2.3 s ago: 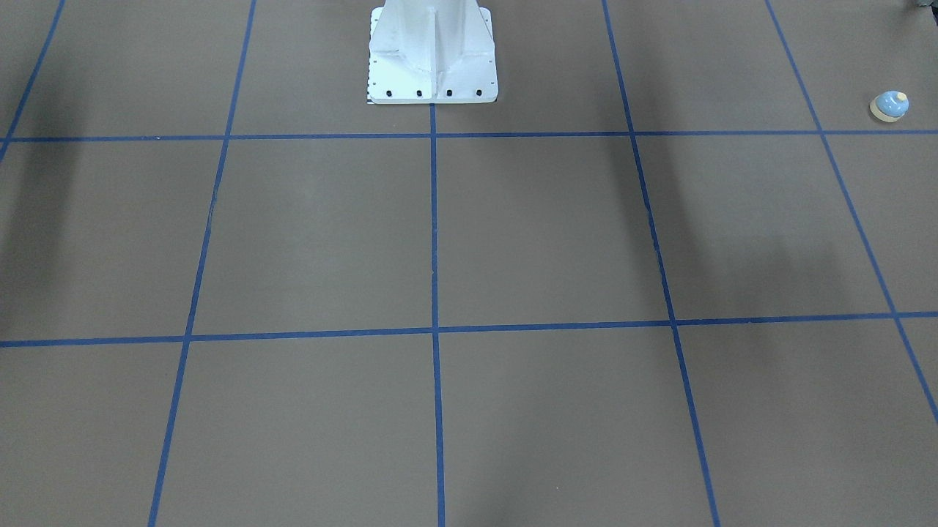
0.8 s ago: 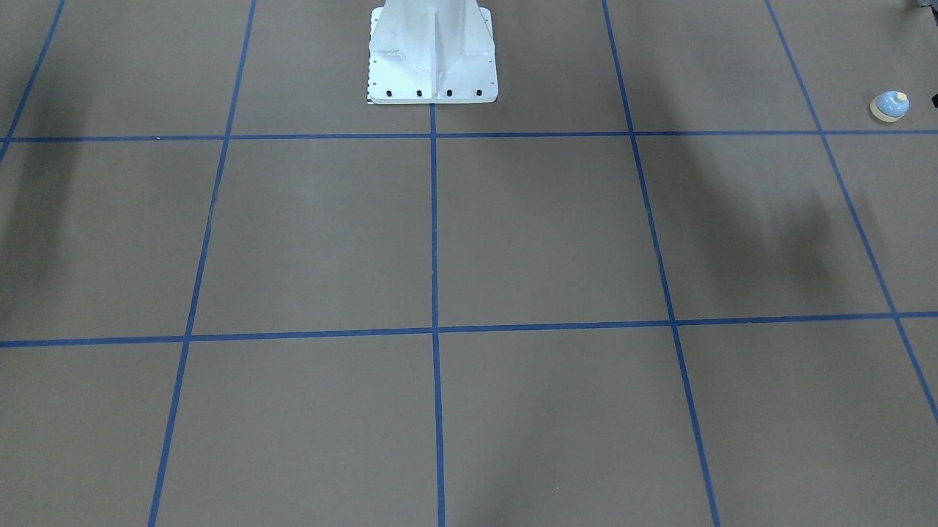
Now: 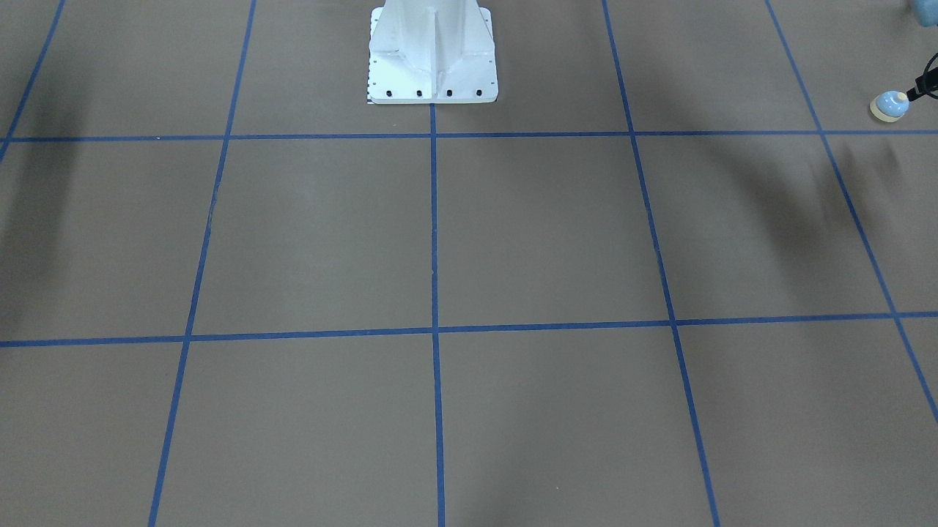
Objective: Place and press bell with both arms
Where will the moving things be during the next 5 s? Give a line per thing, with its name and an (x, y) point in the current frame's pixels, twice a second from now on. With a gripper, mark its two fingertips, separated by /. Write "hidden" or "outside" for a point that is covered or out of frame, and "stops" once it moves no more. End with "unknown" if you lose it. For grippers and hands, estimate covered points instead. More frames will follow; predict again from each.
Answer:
small blue bell: (890, 105) (890, 105) (890, 105) (890, 105) (890, 105) (890, 105) (890, 106) (891, 106) (891, 107) (890, 112) (885, 133)
robot's left gripper: outside/(915, 94) outside/(899, 89) (934, 91)/(895, 92) (920, 100)/(882, 98) (917, 99)/(880, 98) (916, 99)/(880, 98) (916, 105)/(879, 104) (915, 103)/(879, 103) (909, 103)/(880, 103) (907, 107)/(880, 106) (905, 123)/(876, 121)

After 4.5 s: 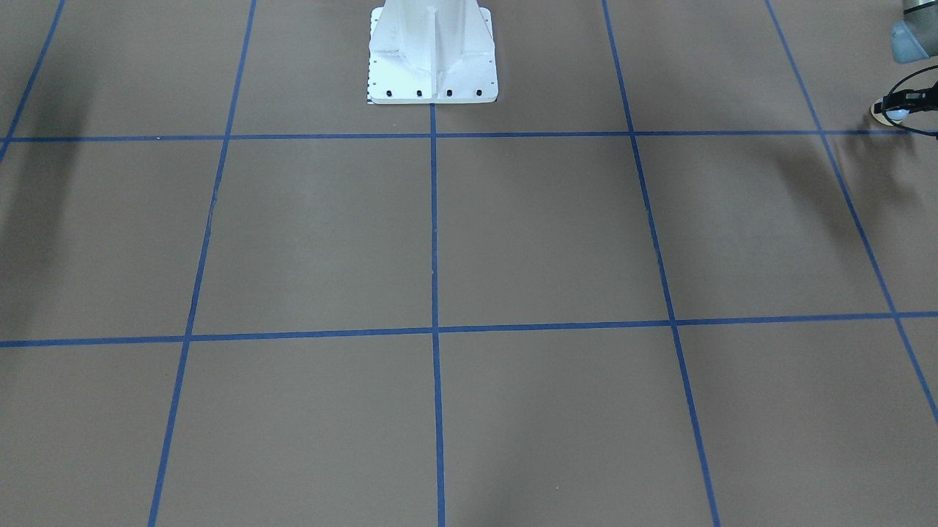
small blue bell: (890, 111) (885, 133) (860, 167) (816, 206) hidden hidden hidden hidden hidden hidden (428, 253)
robot's left gripper: (907, 107)/(881, 106) (905, 123)/(876, 121) (893, 161)/(860, 157) (797, 211)/(760, 207) (626, 224)/(589, 220) (507, 246)/(470, 244) (467, 250)/(431, 251) (453, 245)/(417, 246) (455, 246)/(408, 248) (475, 242)/(422, 244) (611, 206)/(561, 202)
robot's right gripper: outside outside outside outside outside outside outside outside outside outside (83, 213)/(29, 224)

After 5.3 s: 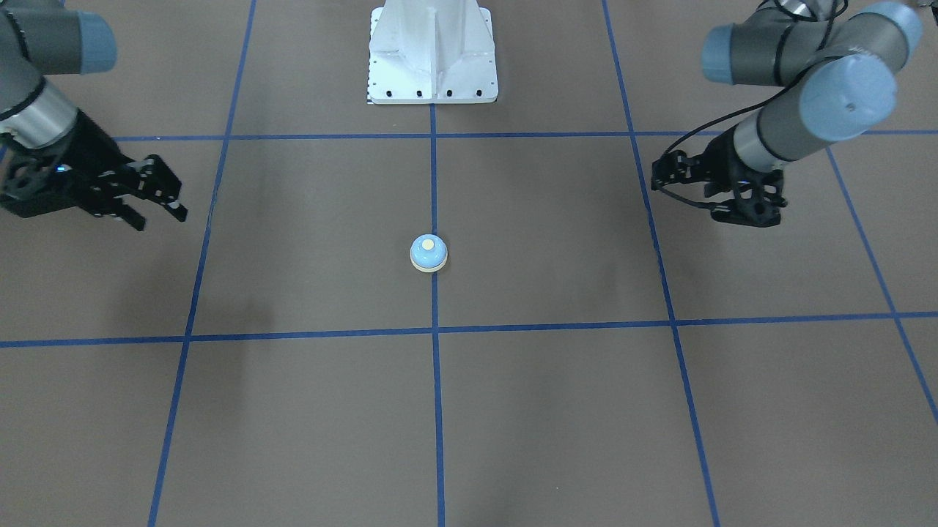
robot's left gripper: (703, 191)/(655, 184) (786, 180)/(737, 170) (803, 177)/(754, 166) (806, 175)/(757, 165) (806, 174)/(757, 165) (806, 172)/(757, 163) (806, 171)/(757, 161) (806, 171)/(757, 161) (805, 170)/(756, 161) (813, 171)/(763, 161) (868, 167)/(816, 156)
robot's right gripper: (190, 217)/(144, 227) (334, 213)/(331, 214) (395, 221)/(395, 221) (415, 229)/(415, 229) (424, 232)/(424, 232) (428, 235)/(428, 235) (432, 246)/(432, 246) (436, 242)/(436, 242) (417, 233)/(417, 233) (294, 228)/(294, 228) (118, 217)/(96, 219)

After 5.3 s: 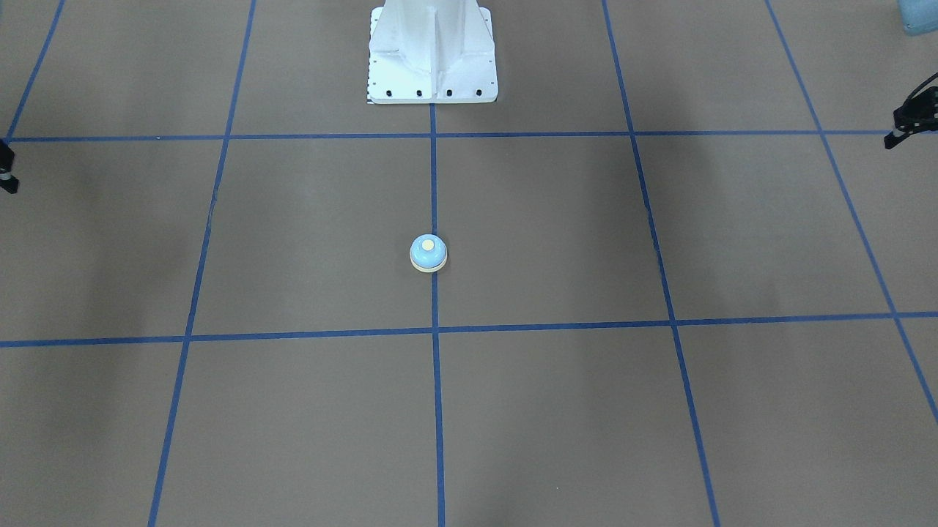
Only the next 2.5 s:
robot's left gripper: outside/(885, 145) outside outside stops
robot's right gripper: (18, 193)/outside outside outside stops

